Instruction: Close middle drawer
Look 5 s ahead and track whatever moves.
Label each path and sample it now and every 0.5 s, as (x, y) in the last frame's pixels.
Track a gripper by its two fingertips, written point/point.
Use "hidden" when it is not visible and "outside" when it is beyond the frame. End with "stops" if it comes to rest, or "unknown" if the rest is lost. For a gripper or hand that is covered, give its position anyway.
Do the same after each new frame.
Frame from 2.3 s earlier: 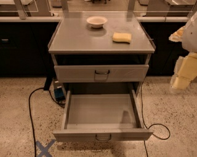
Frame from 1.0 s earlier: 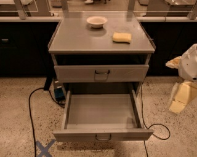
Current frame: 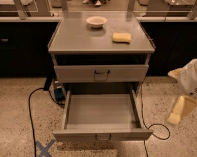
robot gripper with yellow fingers: (169, 74)/(170, 123) (162, 96)/(161, 127) (159, 107)/(159, 114) (156, 112)/(157, 114) (149, 119)/(150, 121) (138, 129)/(139, 132) (133, 135)/(134, 138) (130, 140)/(131, 143) (125, 150)/(126, 153) (122, 148)/(123, 151) (119, 144)/(120, 146)

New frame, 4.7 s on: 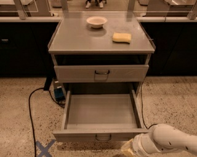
grey drawer with metal handle: (102, 115) (102, 115) (102, 115) (102, 112) (102, 105) (102, 105) (101, 103) (102, 100) (102, 98) (102, 97) (102, 94)
robot gripper with yellow fingers: (121, 148)/(122, 151) (118, 142)/(119, 144) (115, 135)/(115, 137) (113, 133)/(114, 135) (110, 128)/(111, 131) (110, 127)/(111, 129) (109, 123)/(110, 125) (108, 116)/(109, 118) (109, 114)/(110, 116) (108, 113)/(109, 115) (108, 109)/(109, 111)

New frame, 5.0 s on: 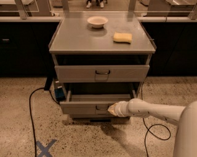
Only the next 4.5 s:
grey drawer with metal handle: (102, 94) (102, 94) (102, 94) (101, 92) (101, 91) (101, 91) (101, 91) (101, 89) (101, 87) (101, 87)
robot gripper with yellow fingers: (108, 109)/(109, 111) (107, 106)/(108, 108) (107, 105)/(108, 107) (106, 101)/(107, 103) (106, 101)/(107, 103) (107, 104)/(108, 106) (107, 107)/(108, 109) (107, 103)/(108, 105) (107, 99)/(107, 101) (107, 99)/(108, 101)

